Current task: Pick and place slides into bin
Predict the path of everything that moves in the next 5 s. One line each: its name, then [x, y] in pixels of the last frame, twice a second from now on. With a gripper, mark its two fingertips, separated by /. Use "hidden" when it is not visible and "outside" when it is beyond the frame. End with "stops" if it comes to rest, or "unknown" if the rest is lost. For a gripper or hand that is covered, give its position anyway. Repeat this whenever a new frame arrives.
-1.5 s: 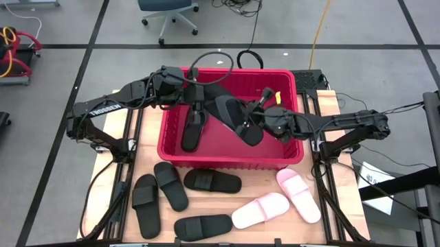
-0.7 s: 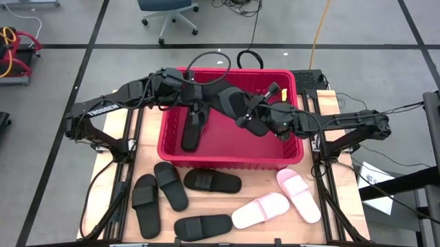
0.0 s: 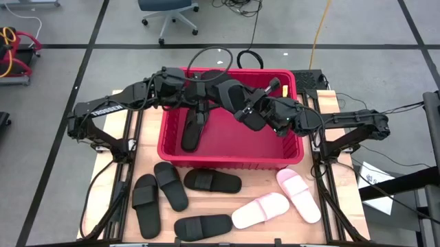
left gripper: [222, 105]/[220, 87] [225, 103]/[222, 86] [227, 102]/[225, 84] [228, 100]/[226, 84] [228, 99]/[226, 85] [228, 99]/[226, 85] [228, 100]/[227, 85] [229, 97]/[227, 86] [229, 95]/[228, 90] [227, 94]/[226, 90] [225, 96]/[225, 93]

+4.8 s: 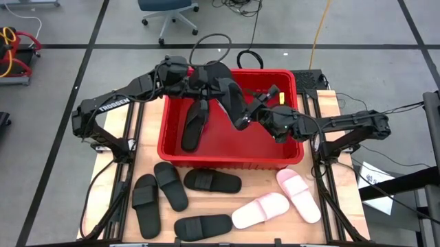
black flip-flop: [228, 96] [227, 104] [226, 112] [225, 119] [224, 122] [223, 125] [221, 125] stops
left gripper: [225, 93]/[225, 90] [225, 101]/[225, 98] [224, 108]/[224, 105] [223, 116]/[224, 113] [221, 117]/[223, 115] [220, 118]/[222, 116] [218, 118]/[220, 116] [216, 116]/[219, 115] [216, 115]/[219, 113] [214, 114]/[219, 110] [211, 110]/[218, 102]
right gripper: [238, 95]/[247, 89] [245, 95]/[254, 89] [251, 95]/[260, 89] [258, 95]/[267, 89] [258, 95]/[267, 89] [258, 95]/[267, 89] [258, 95]/[267, 89] [258, 95]/[267, 89] [258, 95]/[267, 89] [260, 95]/[269, 88] [265, 94]/[275, 87]

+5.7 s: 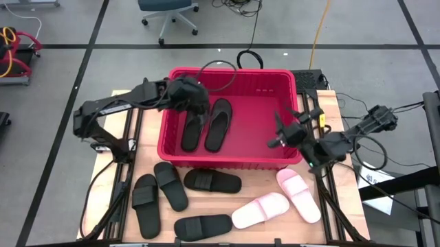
left gripper: [206, 120]/[212, 108] [208, 133]/[210, 121] [209, 143]/[211, 130] [218, 139]/[218, 126] [219, 138]/[219, 126] [217, 144]/[218, 131] [215, 148]/[218, 135] stops
right gripper: [274, 111]/[285, 106] [282, 159]/[289, 150] [298, 192]/[300, 180] [316, 237]/[309, 227] [312, 232]/[308, 229] [296, 212]/[293, 210] [289, 210]/[286, 205] [286, 205]/[284, 197] [287, 197]/[285, 188] [291, 194]/[290, 184] [294, 197]/[292, 187]

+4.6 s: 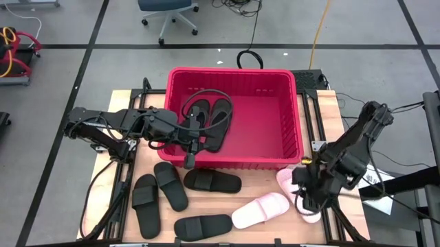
pink slide: [298, 195] [298, 195] [298, 195] [298, 195] [298, 195] [298, 194] [298, 193] [298, 193] [296, 197] [294, 203] [292, 209]
right gripper: [292, 193]/[291, 183] [294, 198]/[293, 188] [296, 203]/[294, 192] [296, 203]/[295, 191] [296, 200]/[295, 189] [295, 198]/[294, 188] [295, 195]/[294, 188] [295, 193]/[294, 189] [295, 194]/[294, 191] [295, 197]/[294, 193] [294, 199]/[294, 196]

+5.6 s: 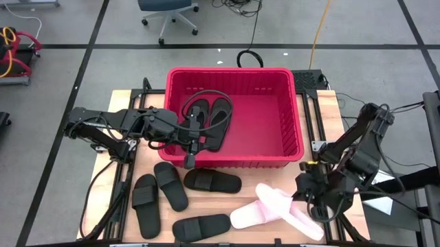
pink slide: [287, 210] [276, 189] [259, 137] [261, 107] [264, 111] [269, 115] [269, 115] [269, 117] [269, 119] [267, 121] [265, 124]
right gripper: [292, 200]/[291, 196] [281, 178]/[280, 174] [267, 130]/[267, 126] [265, 105]/[265, 102] [266, 110]/[267, 106] [269, 115]/[269, 111] [269, 114]/[269, 110] [268, 115]/[269, 112] [267, 116]/[268, 113] [266, 118]/[267, 115] [265, 120]/[265, 116]

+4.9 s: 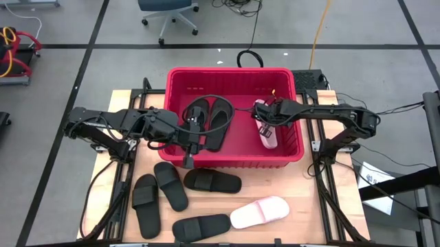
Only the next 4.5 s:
left gripper: [214, 150]/[217, 137] [214, 150]/[217, 137] [214, 150]/[217, 137] [214, 149]/[217, 136] [215, 152]/[218, 139] [211, 164]/[214, 151] [205, 173]/[208, 160] [199, 184]/[202, 171] [193, 194]/[197, 182] [192, 196]/[196, 184]
right gripper: [265, 120]/[265, 117] [264, 120]/[265, 115] [264, 121]/[265, 112] [264, 116]/[266, 107] [272, 114]/[274, 104] [286, 144]/[287, 134] [297, 188]/[298, 177] [304, 225]/[303, 213] [291, 221]/[291, 210] [284, 215]/[287, 206]

